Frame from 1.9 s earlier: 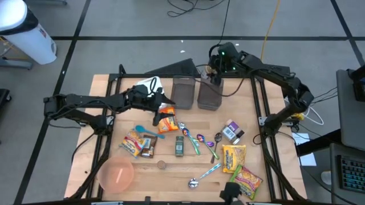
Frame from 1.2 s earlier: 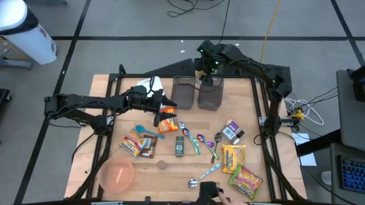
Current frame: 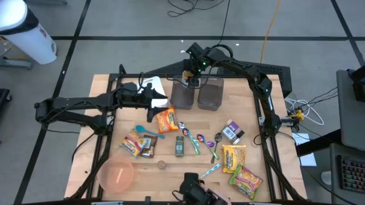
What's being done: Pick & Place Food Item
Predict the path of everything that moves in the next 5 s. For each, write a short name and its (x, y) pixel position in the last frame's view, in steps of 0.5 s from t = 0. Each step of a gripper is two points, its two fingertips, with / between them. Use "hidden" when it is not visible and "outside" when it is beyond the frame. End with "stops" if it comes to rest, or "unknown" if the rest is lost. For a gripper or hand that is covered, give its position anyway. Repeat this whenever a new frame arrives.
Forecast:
robot's right gripper: (186, 81)/(186, 73) (188, 81)/(188, 73) (188, 85)/(189, 77) (188, 84)/(188, 76) (188, 84)/(189, 76) (188, 84)/(188, 75) (187, 83)/(188, 72) (186, 78)/(188, 67) (172, 90)/(175, 79) (170, 108)/(170, 97) (190, 110)/(192, 98)

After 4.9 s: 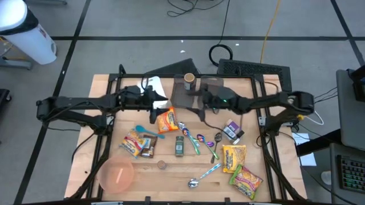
robot's left gripper: (169, 100)/(171, 110) (170, 117)/(171, 127) (169, 122)/(172, 132) (167, 129)/(170, 138) (166, 128)/(168, 137) (167, 128)/(168, 134) (167, 128)/(167, 130) (165, 130)/(165, 130) (167, 129)/(167, 129) (166, 131)/(166, 132) (165, 132)/(165, 133)
robot's right gripper: (186, 108)/(188, 95) (199, 119)/(200, 107) (201, 125)/(201, 113) (210, 125)/(213, 114) stops

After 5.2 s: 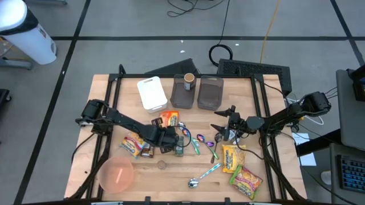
orange snack bag: (169, 122) (169, 122) (169, 121) (169, 119) (168, 116) (168, 113) (156, 97) (151, 87) (149, 81) (147, 76) (146, 75)
robot's left gripper: (165, 132)/(166, 134) (165, 132)/(166, 137) (165, 131)/(166, 134) (164, 132)/(164, 132) (166, 127)/(166, 127) (163, 110)/(163, 110) (149, 93)/(149, 93) (144, 82)/(144, 82) (143, 73)/(143, 73) (143, 72)/(143, 72) (142, 71)/(142, 71)
robot's right gripper: (211, 124)/(214, 113) (211, 124)/(214, 113) (211, 124)/(214, 113) (211, 124)/(214, 113) (211, 124)/(214, 113) (211, 125)/(214, 113) (211, 118)/(215, 107) (211, 113)/(216, 102) stops

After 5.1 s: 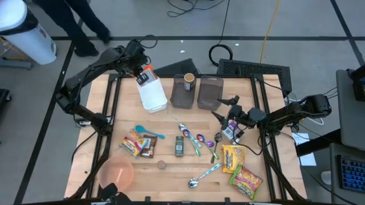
orange snack bag: (145, 75) (145, 75) (145, 78) (145, 80) (147, 82) stops
robot's left gripper: (141, 71)/(141, 71) (140, 71)/(140, 71) (141, 76)/(141, 76) (142, 75)/(142, 75) (144, 78)/(144, 78) (145, 77)/(145, 77) (144, 75)/(146, 78) (142, 69)/(146, 75) (141, 61)/(146, 66) (145, 72)/(149, 77) (153, 102)/(153, 109)

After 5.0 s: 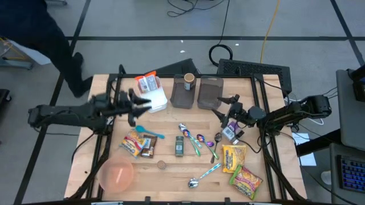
metal spoon with blue patterned handle: (204, 176) (204, 176) (204, 176) (204, 176) (204, 176) (204, 176) (204, 176) (203, 176) (203, 175) (197, 173) (190, 162)
robot's left gripper: (153, 102)/(153, 109) (158, 120)/(157, 127) (178, 130)/(177, 138) (179, 151)/(177, 158) (174, 162)/(171, 169) (174, 160)/(172, 167) (176, 155)/(175, 162) (176, 154)/(175, 161) (175, 157)/(174, 163) (173, 159)/(172, 166) (174, 150)/(174, 158)
robot's right gripper: (212, 109)/(217, 98) (212, 121)/(212, 111) (206, 132)/(207, 120) (197, 161)/(195, 148) (204, 175)/(199, 162) (208, 176)/(202, 164) (209, 176)/(204, 164) (209, 175)/(206, 168) (208, 174)/(207, 172) (202, 172)/(201, 172) (197, 164)/(197, 163)

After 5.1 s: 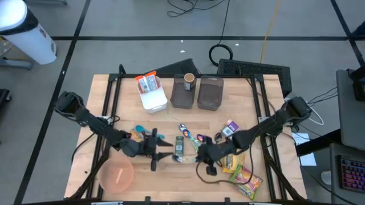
metal spoon with blue patterned handle: (189, 159) (192, 123) (202, 94) (206, 84) (207, 85) (210, 86) (211, 87) (211, 87) (210, 91) stops
robot's left gripper: (174, 145)/(174, 152) (153, 110)/(158, 115) (145, 99)/(150, 104) (146, 107)/(150, 113) (147, 115)/(149, 122) (146, 116)/(148, 122) (146, 116)/(148, 122) (149, 115)/(151, 121) stops
robot's right gripper: (195, 160)/(195, 159) (198, 124)/(198, 124) (209, 94)/(209, 94) (210, 87)/(210, 87) (209, 91)/(210, 91) (213, 92)/(214, 92) (214, 91)/(215, 91) (214, 92)/(214, 92) (211, 98)/(212, 97) stops

